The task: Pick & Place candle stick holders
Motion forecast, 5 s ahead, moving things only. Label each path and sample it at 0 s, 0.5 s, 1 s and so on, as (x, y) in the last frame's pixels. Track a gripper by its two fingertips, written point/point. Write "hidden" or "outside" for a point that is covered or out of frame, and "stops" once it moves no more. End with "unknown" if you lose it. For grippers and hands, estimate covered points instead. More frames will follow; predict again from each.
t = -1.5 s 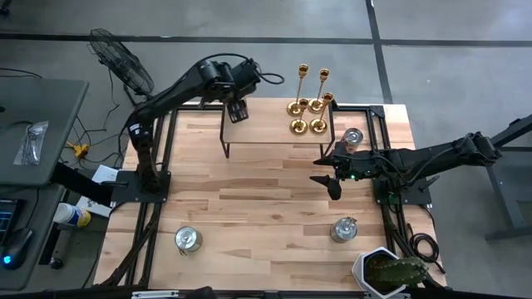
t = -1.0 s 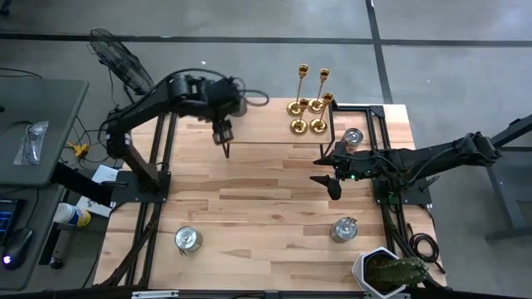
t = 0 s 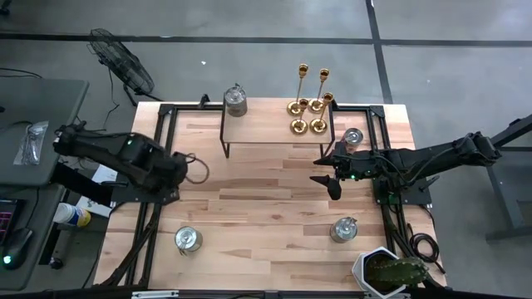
glass jar with metal lid and twine bow: (189, 240) (189, 240) (189, 240) (189, 240) (190, 241) (193, 242) (196, 244) stops
robot's left gripper: (174, 178)/(177, 189) (172, 203)/(177, 213) (180, 217)/(185, 227) (183, 219)/(187, 230) (186, 219)/(185, 231) (187, 222)/(185, 233) (190, 223)/(188, 230) (194, 228)/(193, 234) (194, 227)/(194, 233) (194, 227)/(194, 232) (196, 227)/(196, 228)

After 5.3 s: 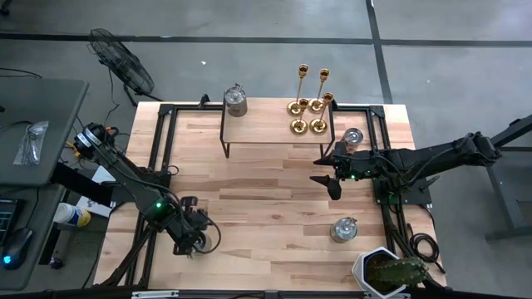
glass jar with metal lid and twine bow: (199, 243) (202, 243) (206, 240) (208, 236) (214, 224) (222, 203) (228, 179) (237, 169) (239, 162) (239, 156) (239, 151)
robot's left gripper: (197, 227)/(197, 227) (197, 224)/(197, 224) (202, 223)/(202, 223) (202, 221)/(203, 221) (211, 209)/(211, 209) (218, 189)/(218, 189) (226, 167)/(226, 167) (234, 152)/(234, 153) (234, 157)/(234, 157) (239, 173)/(239, 173) (235, 173)/(235, 173)

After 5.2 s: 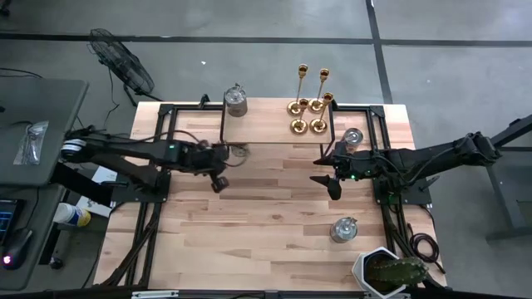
robot's left gripper: (226, 167)/(226, 167) (209, 153)/(209, 153) (209, 141)/(209, 141) (218, 138)/(218, 138) (225, 137)/(225, 137) (235, 134)/(235, 134) (240, 142)/(240, 142) (229, 131)/(229, 131) (223, 143)/(223, 143) (223, 163)/(223, 163) (233, 180)/(233, 180)

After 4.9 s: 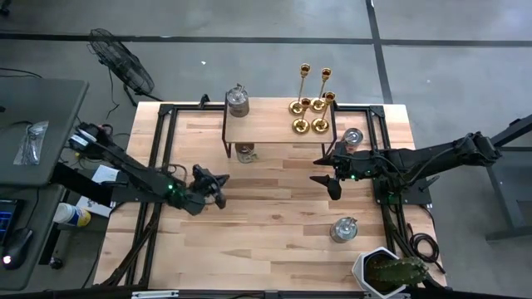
robot's left gripper: (230, 176)/(230, 176) (250, 183)/(253, 185) (252, 168)/(264, 175) (250, 170)/(262, 177) (253, 169)/(264, 177) (261, 178)/(271, 186) (249, 172)/(260, 180) (246, 168)/(258, 175) (242, 162)/(255, 168) (239, 159)/(255, 166) (239, 157)/(256, 163)

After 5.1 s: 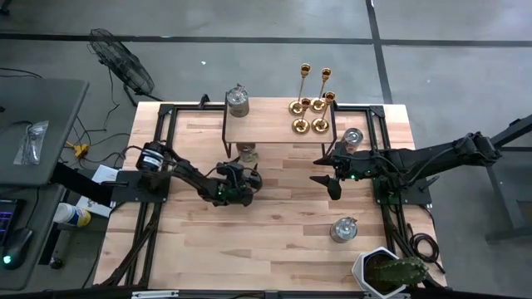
glass jar with metal lid and twine bow: (246, 149) (250, 147) (251, 147) (251, 147) (251, 147) (251, 147) (251, 147) (251, 147) (253, 147) stops
robot's left gripper: (241, 157)/(257, 164) (244, 154)/(261, 161) (244, 151)/(260, 157) (242, 149)/(258, 154) (240, 152)/(257, 157) (240, 149)/(258, 154) (240, 149)/(258, 153) (242, 148)/(259, 154) (244, 142)/(262, 147) (246, 136)/(264, 140) (250, 137)/(266, 142)

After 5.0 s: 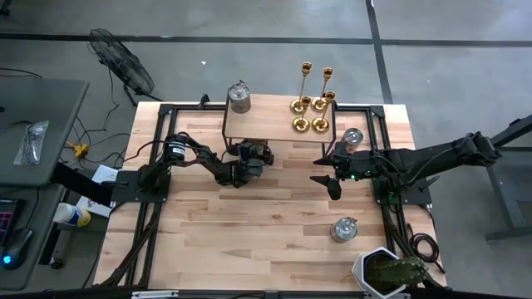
glass jar with metal lid and twine bow: (257, 148) (262, 159) (265, 170) (263, 162) (261, 144) (261, 130) (262, 116) (262, 108) stops
robot's left gripper: (250, 137)/(266, 142) (255, 145)/(271, 153) (262, 166)/(277, 178) (258, 152)/(275, 166) (256, 130)/(275, 142) (254, 109)/(273, 116) (254, 106)/(274, 110) (250, 102)/(269, 103) stops

